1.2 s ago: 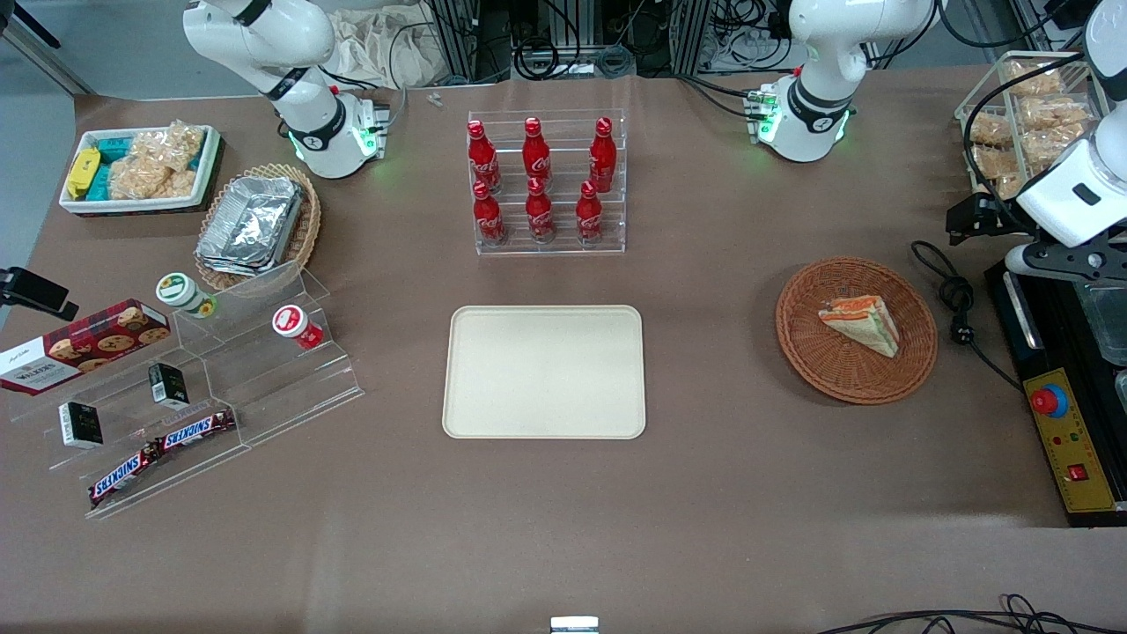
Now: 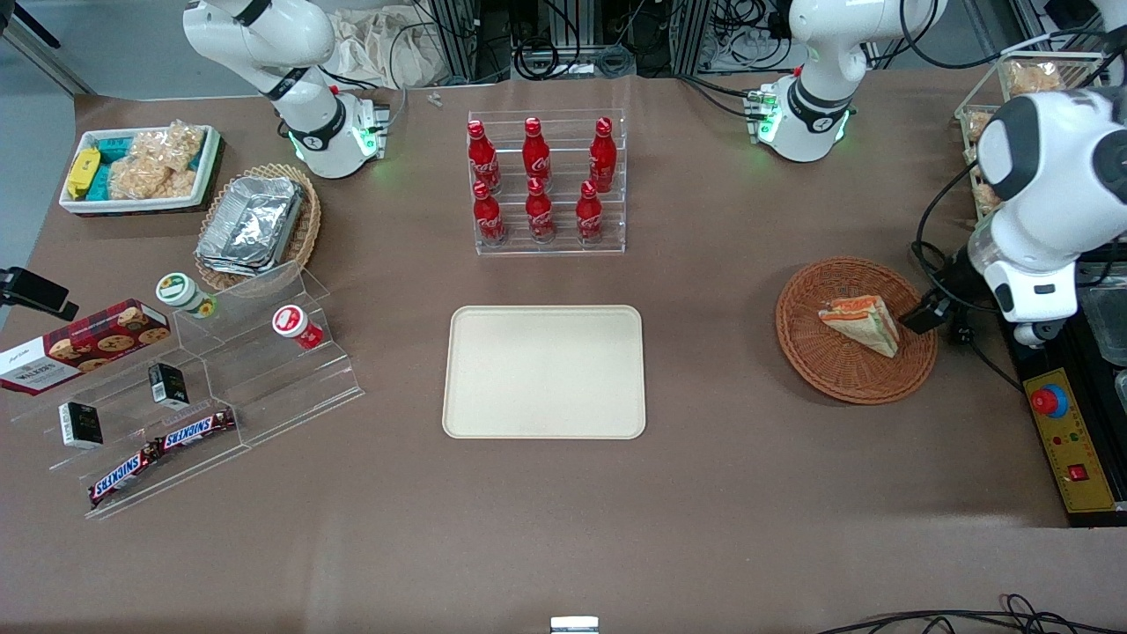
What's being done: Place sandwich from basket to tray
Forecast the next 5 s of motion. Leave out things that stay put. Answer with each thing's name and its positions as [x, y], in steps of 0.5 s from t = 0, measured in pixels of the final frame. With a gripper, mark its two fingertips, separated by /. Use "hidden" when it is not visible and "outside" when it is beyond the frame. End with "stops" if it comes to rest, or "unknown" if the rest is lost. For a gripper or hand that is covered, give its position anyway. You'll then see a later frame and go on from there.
wrapped triangular sandwich: [863, 322] [863, 322] [863, 322] [863, 322] [863, 321] [863, 322] [863, 322] [868, 325] [883, 332] [881, 325] [720, 316]
gripper: [915, 330]/[946, 289] [893, 343]/[896, 295] [886, 353]/[884, 305] [883, 344]/[881, 296] [888, 342]/[885, 295] [888, 339]/[884, 292] [871, 342]/[866, 298] [867, 341]/[865, 317] [890, 337]/[890, 324] [890, 330]/[894, 318] [716, 301]/[727, 295]

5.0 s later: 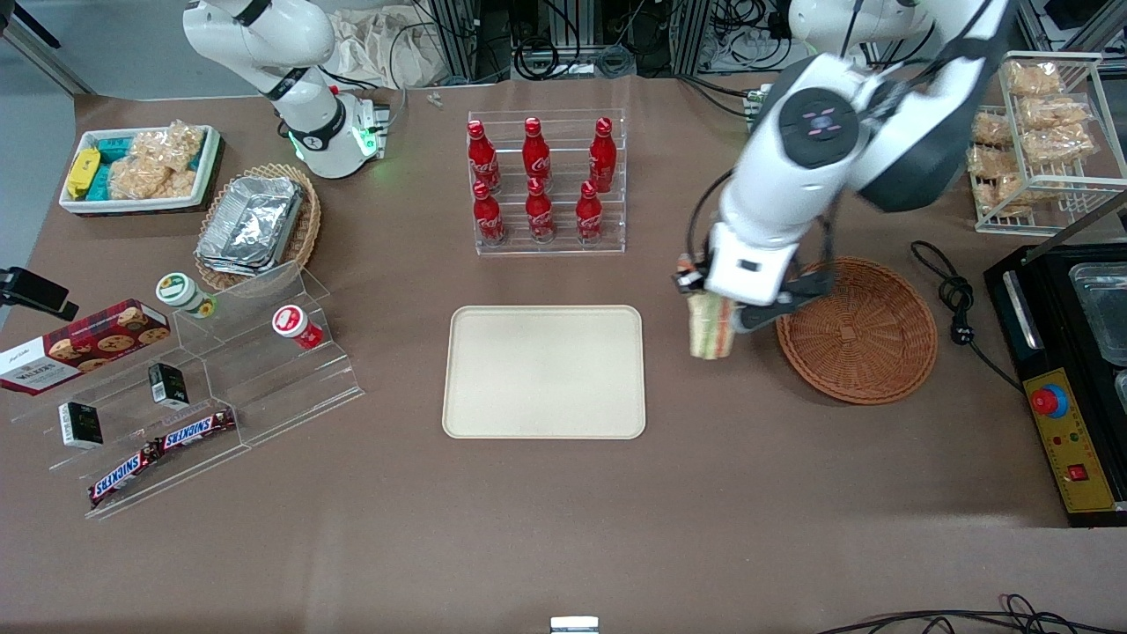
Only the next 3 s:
wrapped triangular sandwich: [710, 315] [624, 357] [617, 377] stops
gripper: [705, 302]/[716, 296] [615, 341]/[626, 338] [611, 368]/[621, 365] [600, 370]/[619, 365] [589, 385]/[635, 373] [634, 387]/[686, 366] [721, 341]/[781, 330]

